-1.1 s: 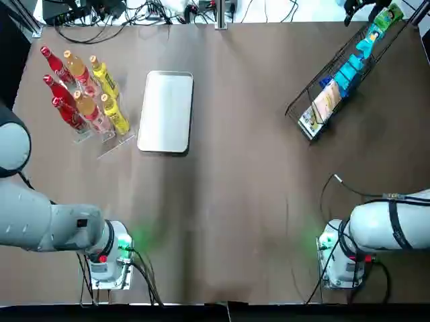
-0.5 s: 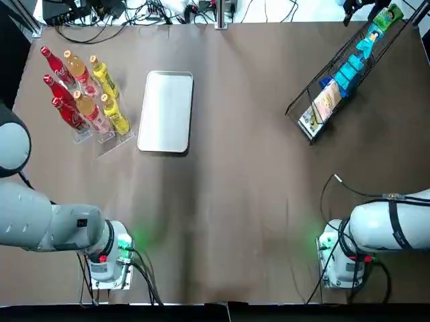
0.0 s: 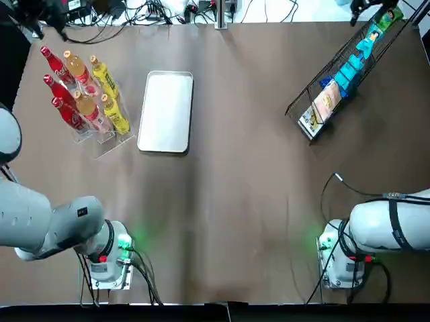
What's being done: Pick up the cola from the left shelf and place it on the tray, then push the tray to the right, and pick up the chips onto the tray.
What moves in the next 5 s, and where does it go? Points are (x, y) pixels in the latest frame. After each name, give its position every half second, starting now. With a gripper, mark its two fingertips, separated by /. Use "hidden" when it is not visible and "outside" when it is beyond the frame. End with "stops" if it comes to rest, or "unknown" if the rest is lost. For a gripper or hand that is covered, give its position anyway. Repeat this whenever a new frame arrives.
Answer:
red cola bottle: (62, 95) (62, 95) (62, 95) (61, 89) (55, 71) (83, 59) (126, 68) (156, 82) (163, 95) stops
light blue chips bag: (369, 42) (368, 42) (368, 43) (368, 43) (369, 42) (371, 40) (372, 24) (352, 22) (321, 34) (301, 50) (294, 56)
left gripper: (42, 38)/(67, 39) (43, 53)/(63, 54) (45, 69)/(58, 68) (43, 73)/(52, 71) (34, 52)/(44, 52) (65, 36)/(75, 37) (113, 49)/(122, 48) (145, 65)/(154, 63) (153, 78)/(162, 77) (140, 73)/(155, 72) (125, 76)/(143, 75)
right gripper: (352, 26)/(377, 21) (356, 31)/(379, 29) (361, 37)/(381, 36) (365, 41)/(381, 41) (369, 43)/(375, 42) (371, 42)/(374, 41) (373, 26)/(376, 25) (352, 22)/(355, 21) (321, 34)/(324, 34) (301, 50)/(304, 49) (294, 57)/(298, 56)

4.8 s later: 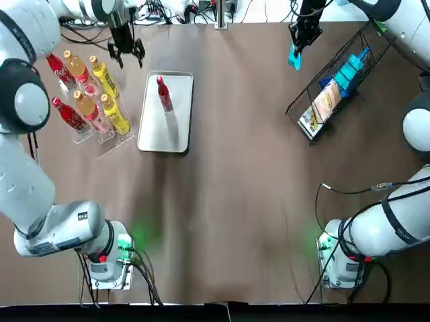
red cola bottle: (165, 95) (165, 95) (165, 95) (165, 95) (165, 95) (189, 101) (226, 109) (234, 112) stops
white rectangular tray: (165, 111) (165, 111) (165, 111) (166, 111) (166, 111) (189, 119) (225, 126) (232, 129) stops
light blue chips bag: (295, 56) (294, 56) (292, 57) (290, 58) (288, 60) (279, 68) (267, 90) (256, 104) (252, 109) (251, 112) (251, 113)
left gripper: (122, 68)/(142, 67) (130, 87)/(144, 87) (138, 107)/(146, 107) (140, 107)/(146, 107) (143, 108)/(145, 107) (166, 113)/(168, 112) (200, 122)/(202, 121) (205, 121)/(212, 119) (186, 94)/(202, 90) (144, 56)/(163, 56) (108, 25)/(132, 26)
right gripper: (295, 56)/(298, 56) (293, 57)/(297, 56) (292, 58)/(295, 57) (289, 59)/(293, 58) (287, 60)/(290, 59) (279, 67)/(282, 67) (266, 90)/(269, 89) (256, 104)/(259, 103) (251, 108)/(256, 107) (248, 105)/(259, 105) (255, 85)/(271, 84)

